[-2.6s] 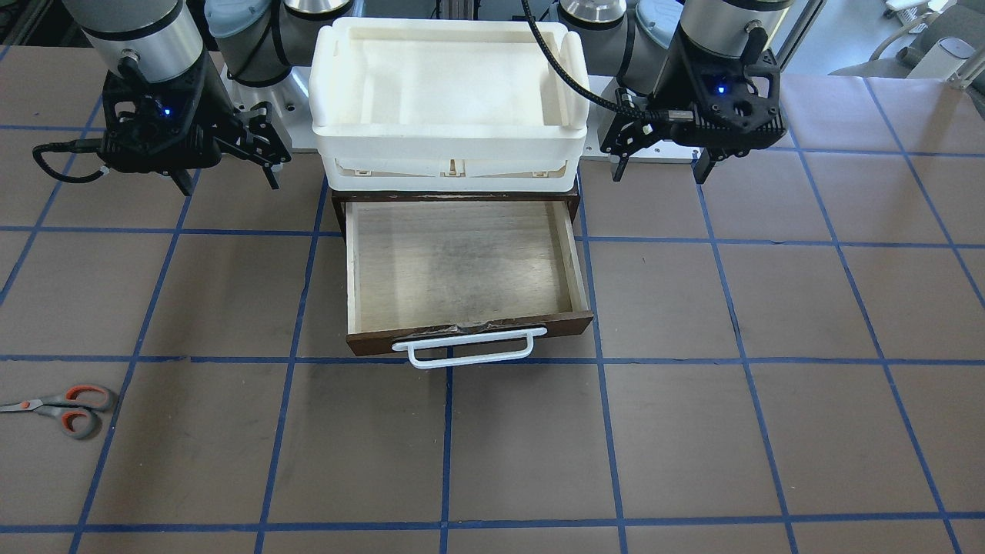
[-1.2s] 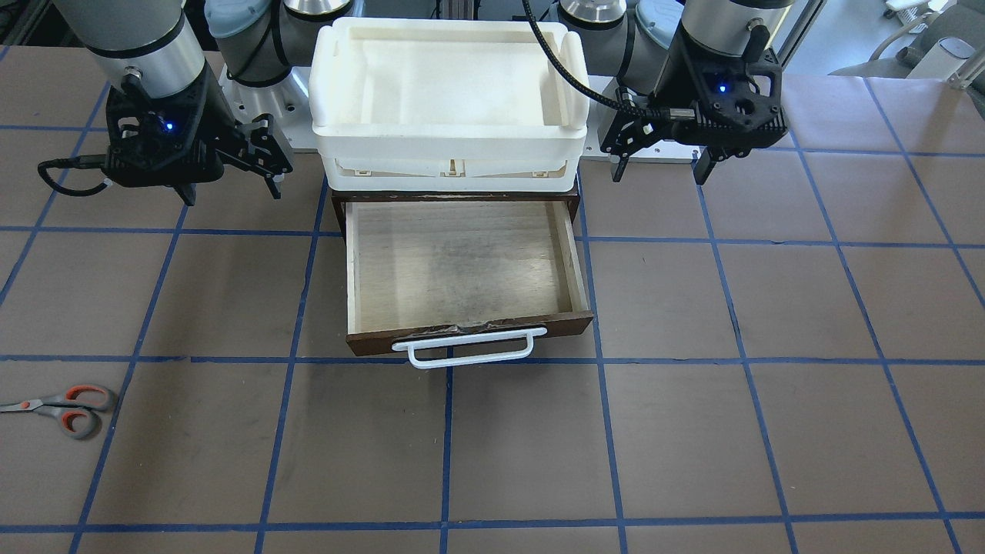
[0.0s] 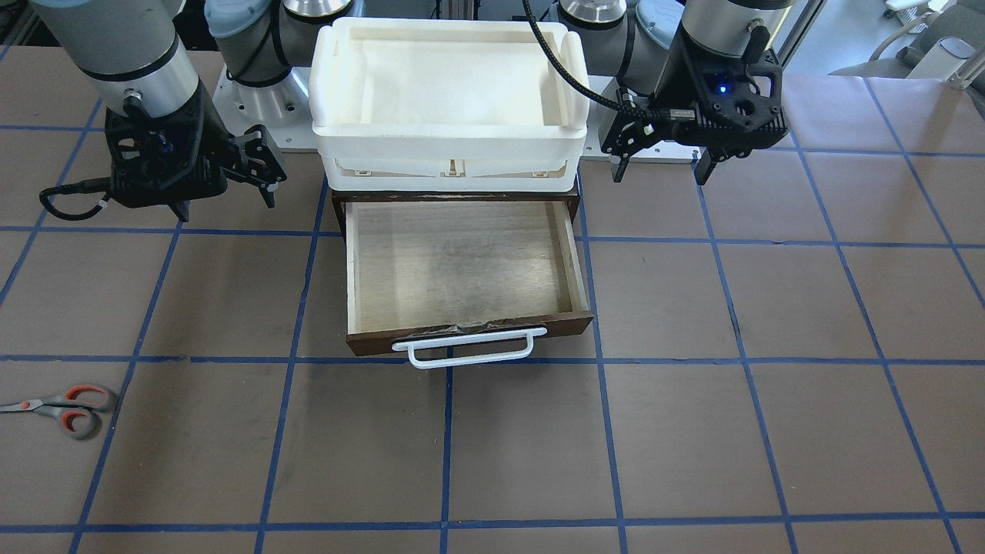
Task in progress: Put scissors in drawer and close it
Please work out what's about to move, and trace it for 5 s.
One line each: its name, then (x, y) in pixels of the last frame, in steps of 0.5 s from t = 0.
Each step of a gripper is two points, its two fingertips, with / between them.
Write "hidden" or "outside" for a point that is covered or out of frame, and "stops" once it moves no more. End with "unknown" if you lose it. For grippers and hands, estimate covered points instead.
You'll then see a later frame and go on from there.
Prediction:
robot's right gripper: (276, 196)/(202, 210) (210, 219)/(136, 250) (118, 248)/(56, 295) (58, 292)/(14, 350) (68, 330)/(45, 389) (69, 355)/(59, 411) (72, 360)/(65, 415) (76, 357)/(70, 410) (83, 357)/(78, 407) (84, 368)/(81, 396) (76, 372)/(75, 389)

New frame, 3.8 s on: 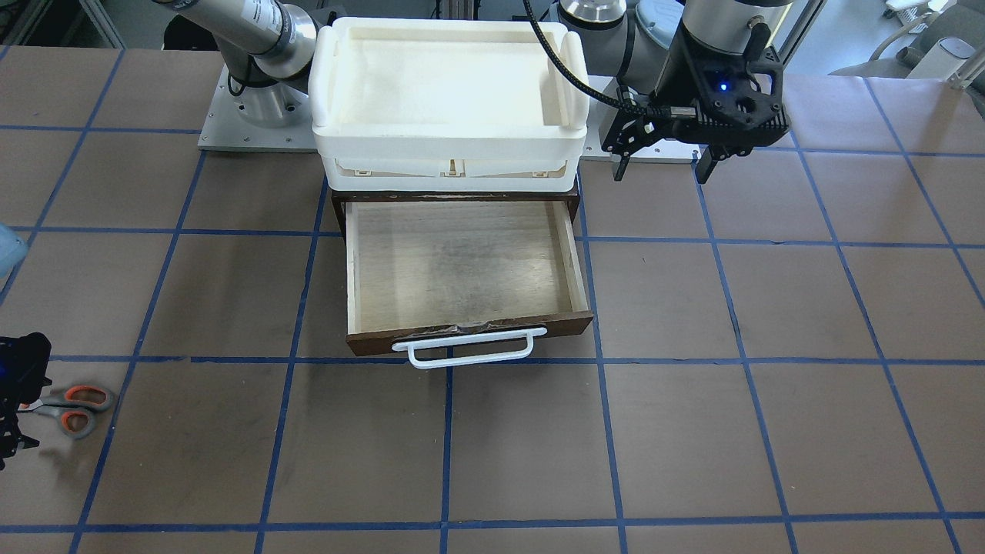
orange and grey scissors: (55, 409) (50, 405) (45, 400) (41, 395) (120, 359) (204, 323) (318, 297) (417, 277) (456, 276) (470, 277) (472, 285)
robot's right gripper: (80, 356)/(75, 409) (84, 361)/(80, 403) (81, 372)/(80, 390) (66, 365)/(66, 383) (105, 335)/(103, 355) (211, 298)/(209, 319) (337, 262)/(335, 281) (414, 246)/(413, 264) (455, 245)/(454, 263) (471, 244)/(470, 262) (473, 246)/(472, 263)

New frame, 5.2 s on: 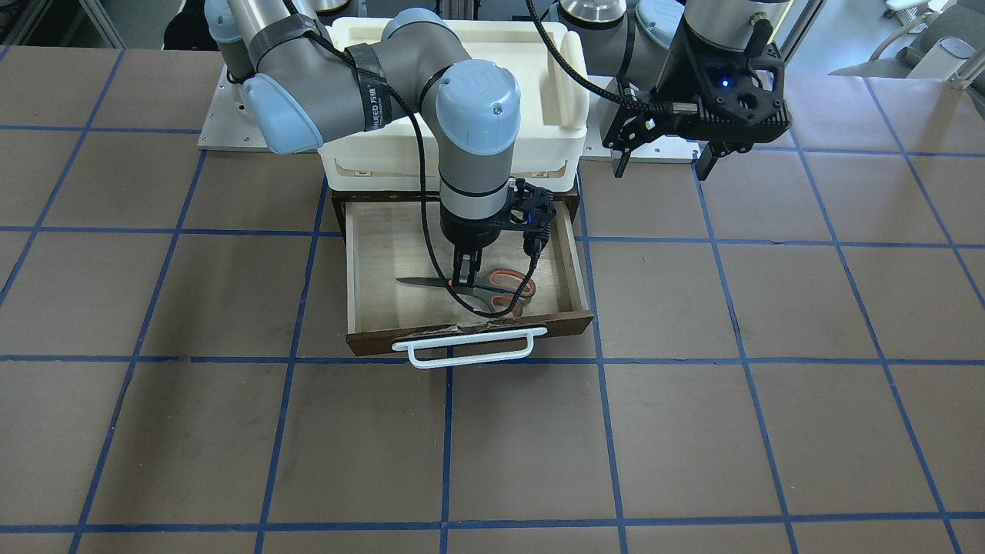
orange and grey scissors: (473, 288) (473, 288) (473, 288) (473, 288) (473, 288) (473, 288) (473, 288) (473, 288) (472, 283) (470, 271) (469, 259)
wooden drawer with white handle: (465, 274) (465, 274) (465, 274) (465, 274) (465, 274) (465, 274) (465, 274) (465, 274) (464, 270) (461, 259) (459, 248)
robot's left gripper: (696, 171)/(620, 170) (694, 184)/(618, 185) (658, 246)/(587, 255) (592, 322)/(526, 333) (540, 371)/(474, 381) (509, 392)/(447, 400) (507, 395)/(449, 402) (503, 373)/(448, 379) (494, 355)/(440, 365) (491, 345)/(436, 357) (495, 330)/(440, 342)
robot's right gripper: (475, 243)/(471, 266) (475, 226)/(457, 278) (464, 223)/(408, 260) (397, 240)/(323, 259) (295, 236)/(215, 241) (286, 214)/(210, 217) (297, 210)/(224, 211) (301, 205)/(228, 207) (302, 203)/(229, 205) (287, 193)/(212, 191) (284, 192)/(210, 190)

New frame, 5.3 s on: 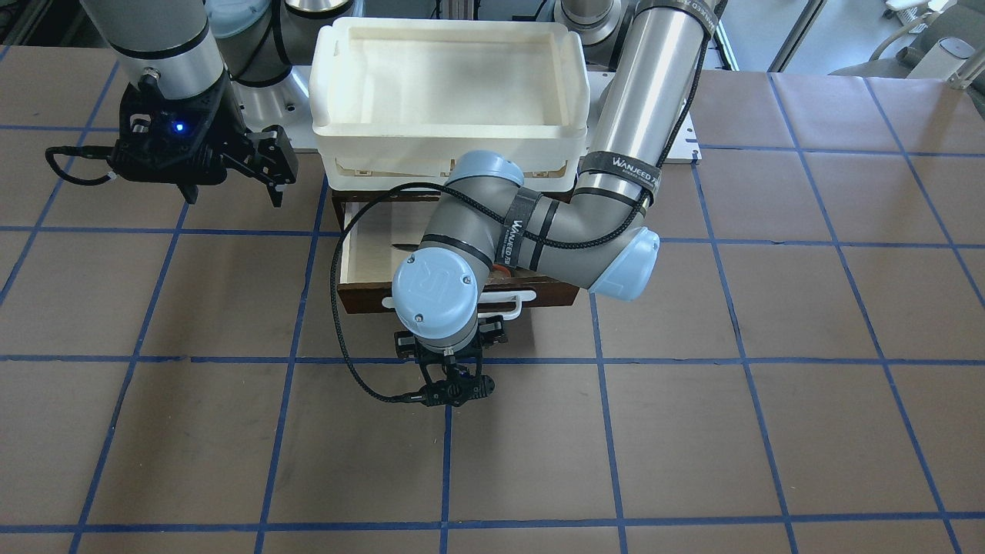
wooden drawer with white handle: (457, 242) (457, 226) (456, 211) (456, 195) (456, 187) stops
robot's left gripper: (492, 319)/(437, 329) (490, 299)/(436, 305) (492, 275)/(439, 281) (490, 253)/(437, 258) (495, 235)/(443, 240) (493, 242)/(438, 247) (513, 253)/(447, 261) (544, 215)/(473, 225) (585, 184)/(515, 195) (685, 173)/(611, 181) (699, 203)/(623, 208)

